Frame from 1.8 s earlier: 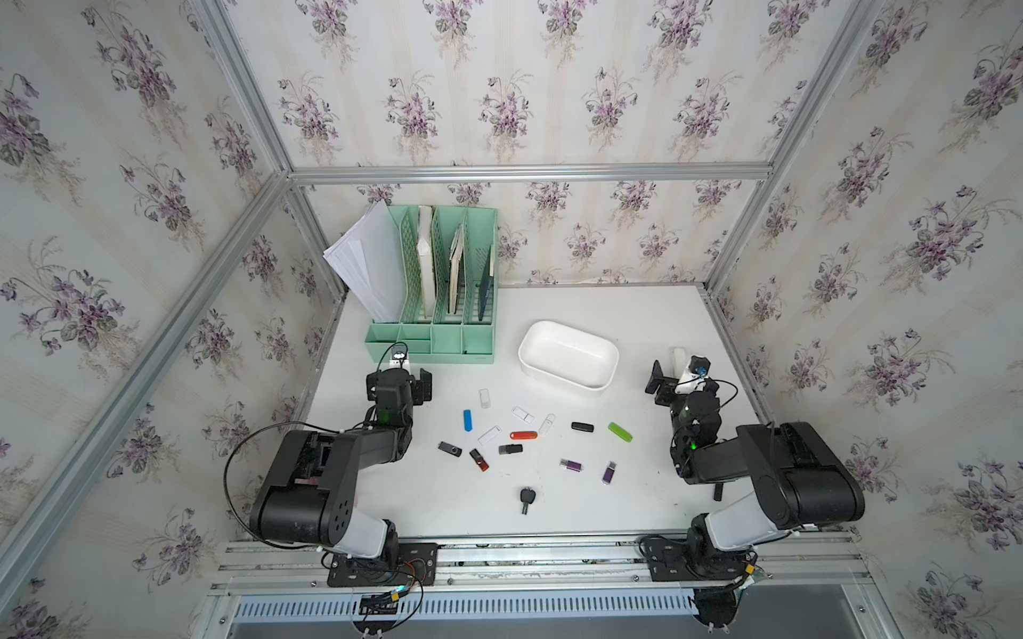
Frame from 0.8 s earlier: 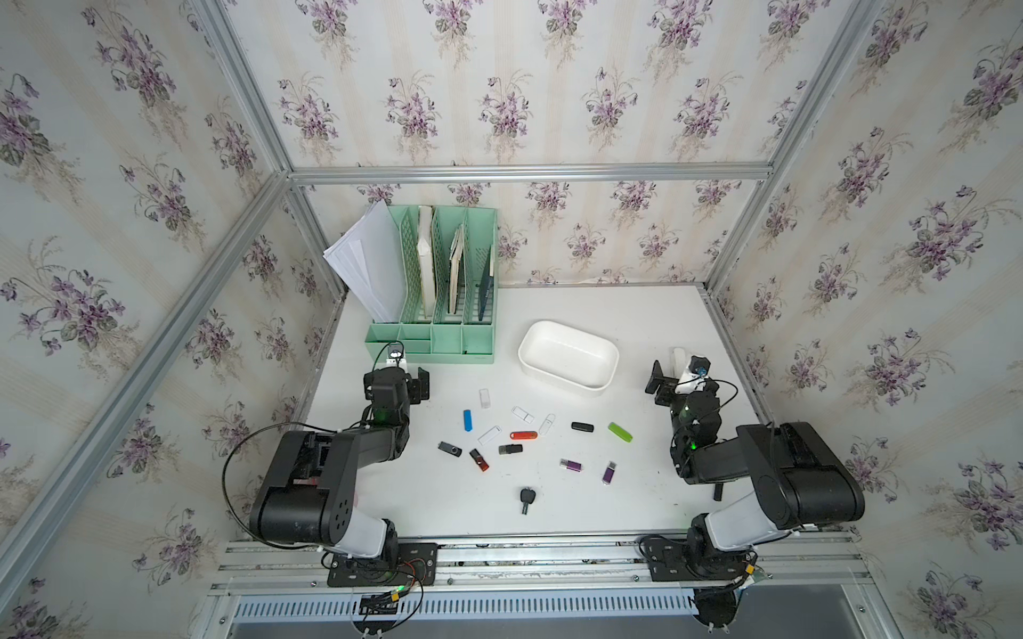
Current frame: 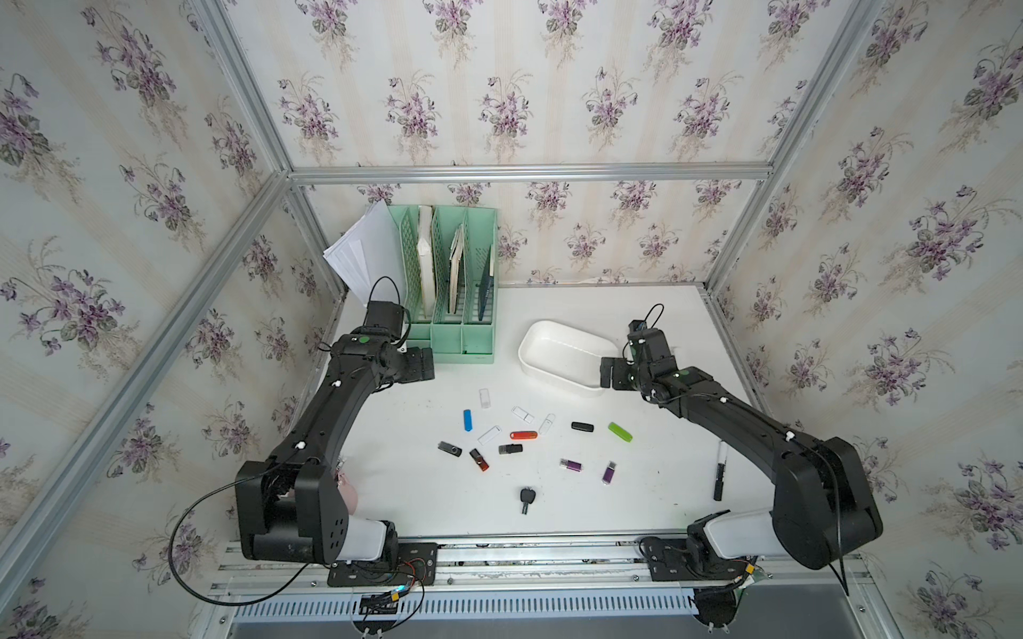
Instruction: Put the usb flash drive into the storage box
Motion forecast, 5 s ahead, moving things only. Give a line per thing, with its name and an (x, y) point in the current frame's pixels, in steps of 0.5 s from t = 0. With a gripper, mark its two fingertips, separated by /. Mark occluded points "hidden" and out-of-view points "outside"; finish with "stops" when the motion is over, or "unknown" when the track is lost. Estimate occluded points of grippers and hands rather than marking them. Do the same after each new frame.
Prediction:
green usb flash drive: (620, 431) hidden hidden hidden hidden hidden hidden hidden hidden (592, 366) (595, 371)
robot's left gripper: (387, 375)/(428, 369) (402, 395)/(441, 386) (406, 398)/(445, 388) (416, 399)/(454, 390) (431, 404)/(469, 398) (441, 408)/(478, 405) (450, 417)/(481, 417) stops
robot's right gripper: (601, 368)/(639, 369) (594, 416)/(628, 417) (599, 429)/(630, 431) (603, 434)/(625, 435) (609, 431)/(622, 432) (612, 431)/(621, 432) (614, 433)/(622, 434) (604, 379)/(612, 380) (589, 357)/(597, 357) (587, 362)/(595, 362) (591, 367)/(598, 367)

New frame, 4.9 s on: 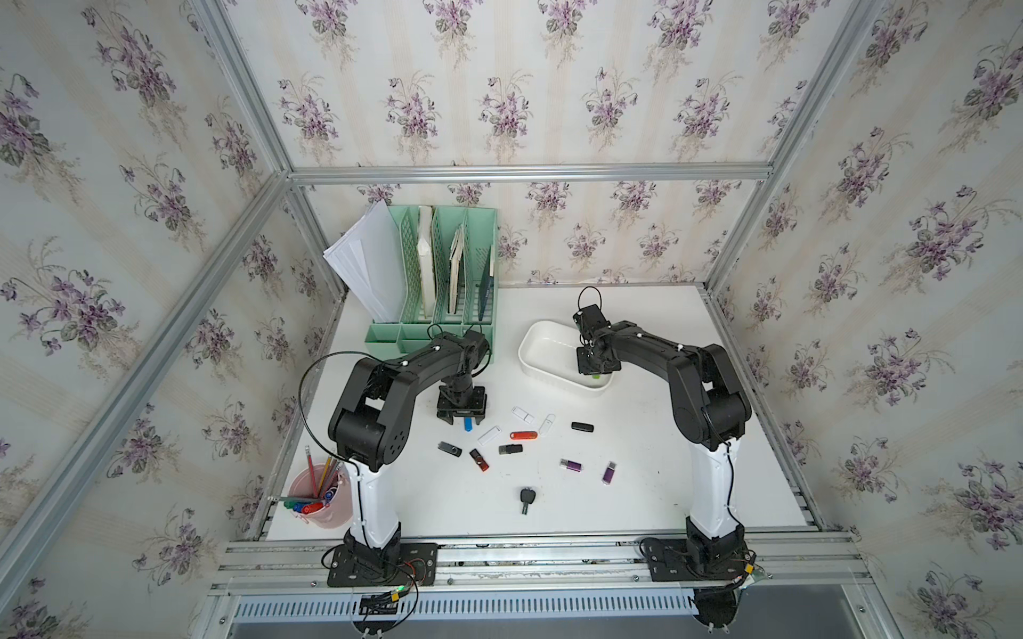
blue usb flash drive: (467, 420) (468, 421) (469, 421) (470, 422) (479, 399) (488, 375) (515, 367) (543, 358) stops
robot's left gripper: (453, 423)/(478, 423) (457, 423)/(474, 423) (461, 423)/(474, 424) (463, 422)/(472, 423) (463, 416)/(471, 416) (484, 375)/(492, 376) (517, 361)/(525, 362) (541, 357)/(548, 357) (536, 352)/(544, 353) (530, 351)/(542, 352) (504, 347)/(530, 350)
robot's right gripper: (591, 367)/(598, 367) (583, 364)/(602, 363) (579, 361)/(604, 360) (591, 356)/(618, 356) (626, 360)/(655, 365) (630, 380)/(658, 387) (598, 399)/(625, 402) (613, 408)/(643, 414) (617, 410)/(646, 417) (611, 415)/(641, 421) (593, 436)/(622, 439)

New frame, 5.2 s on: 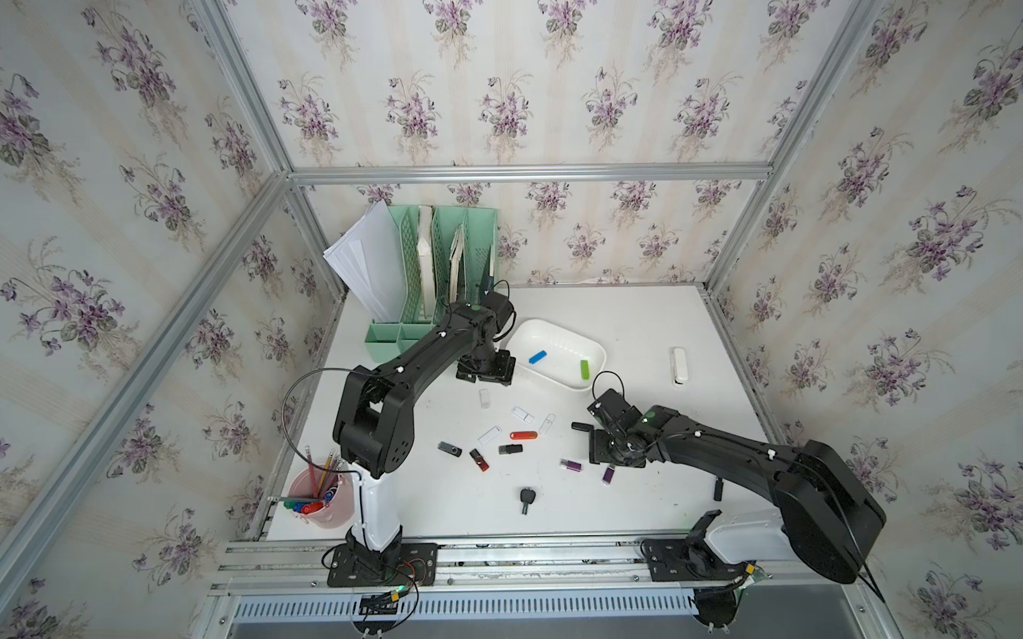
robot's left gripper: (476, 379)/(507, 383) (440, 419)/(476, 420) (429, 439)/(465, 439) (427, 452)/(463, 451) (431, 456)/(467, 449) (437, 450)/(470, 441) (441, 444)/(471, 436) (436, 453)/(461, 449) (442, 455)/(458, 452) stops
robot's right gripper: (592, 452)/(621, 455) (596, 469)/(623, 471) (601, 470)/(615, 471) (604, 471)/(612, 471) (604, 471)/(612, 471) (604, 471)/(612, 472) (604, 471)/(612, 472) (604, 471)/(612, 471) (598, 447)/(606, 448) (595, 369)/(603, 370) (574, 354)/(582, 354)

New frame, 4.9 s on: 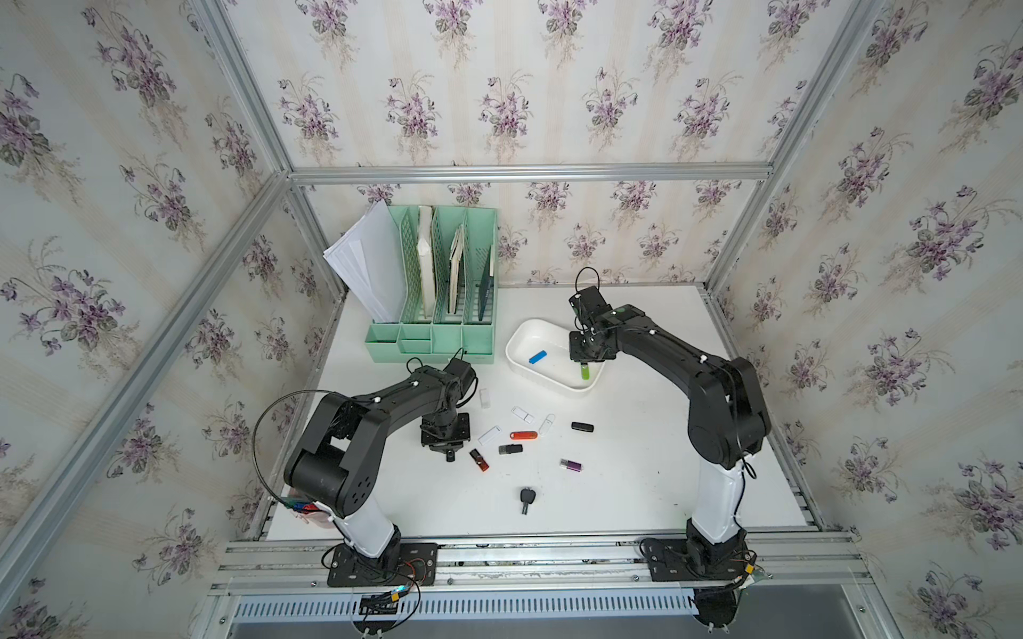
dark gray usb flash drive: (449, 452) (449, 452) (451, 441) (458, 420) (475, 395) (529, 363) (554, 365) (558, 376) stops
robot's left gripper: (446, 455)/(455, 454) (446, 452)/(456, 451) (447, 441)/(456, 440) (449, 426)/(459, 424) (469, 393)/(479, 392) (532, 358)/(541, 357) (553, 364)/(561, 363) (557, 376)/(566, 375) (555, 380)/(571, 379) (506, 377)/(533, 376) (454, 441)/(484, 438)
robot's right gripper: (580, 354)/(587, 354) (570, 364)/(577, 363) (565, 363)/(581, 362) (558, 379)/(577, 376) (555, 379)/(575, 377) (612, 385)/(636, 389) (619, 404)/(643, 409) (620, 411)/(643, 416) (615, 417)/(639, 422) (571, 453)/(597, 448) (558, 468)/(582, 458)

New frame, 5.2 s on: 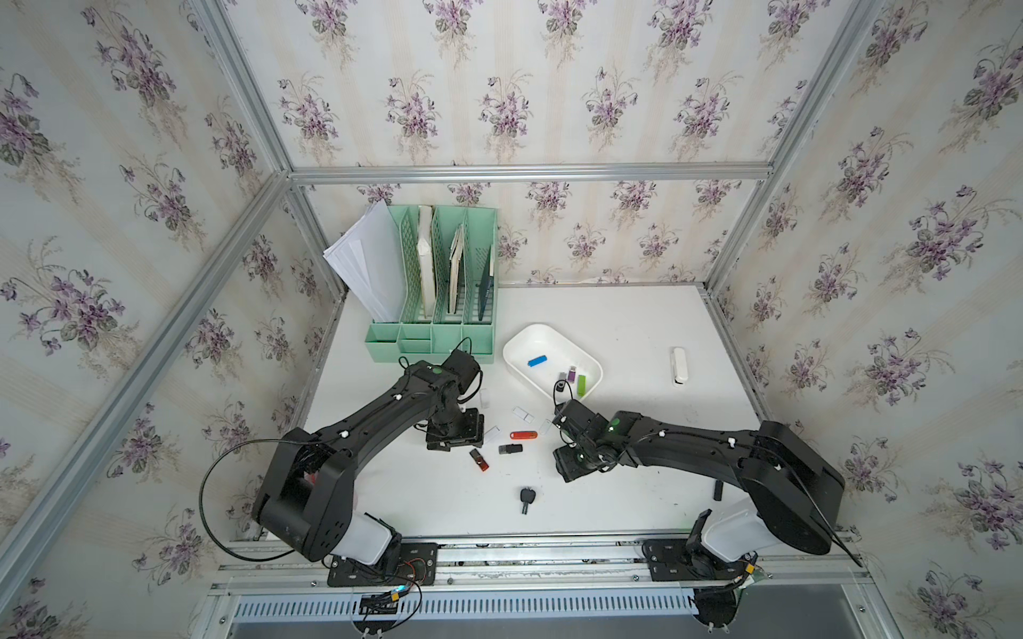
robot's left gripper: (450, 449)/(480, 446) (449, 458)/(479, 454) (454, 458)/(484, 457) (458, 457)/(487, 456) (463, 456)/(485, 456) (461, 466)/(480, 465) (468, 463)/(480, 463) (470, 463)/(479, 463) (470, 463)/(478, 463) (468, 458)/(475, 458) (468, 441)/(475, 441)
robot's right gripper: (558, 469)/(581, 460) (561, 470)/(577, 463) (563, 467)/(575, 462) (564, 468)/(575, 463) (565, 469)/(576, 464) (566, 469)/(576, 465) (567, 468)/(576, 465) (567, 468)/(575, 464) (560, 442)/(567, 440) (561, 372)/(568, 370) (548, 362)/(554, 360)

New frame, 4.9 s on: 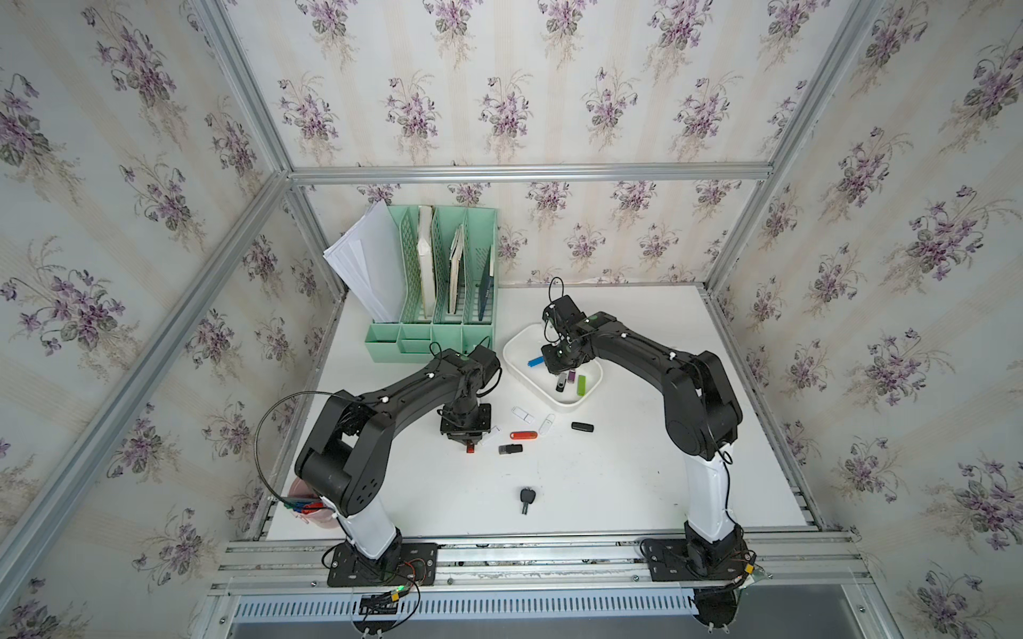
red and black usb flash drive: (470, 443) (470, 438) (475, 425) (483, 408) (496, 387) (526, 370) (545, 370) (550, 376) (551, 380) (553, 382) (542, 371)
robot's left gripper: (468, 443)/(476, 443) (468, 439)/(476, 438) (472, 425)/(480, 425) (481, 405)/(489, 405) (493, 388)/(501, 387) (525, 369)/(532, 369) (547, 369)/(554, 368) (549, 377)/(556, 377) (549, 381)/(559, 380) (530, 362)/(553, 360) (469, 400)/(495, 398)
robot's right gripper: (550, 366)/(556, 364) (551, 355)/(557, 353) (552, 361)/(565, 355) (556, 375)/(570, 369) (551, 405)/(565, 399) (577, 378)/(596, 377) (618, 392)/(640, 395) (618, 400)/(639, 404) (612, 412)/(632, 415) (594, 410)/(613, 413) (580, 390)/(600, 393)

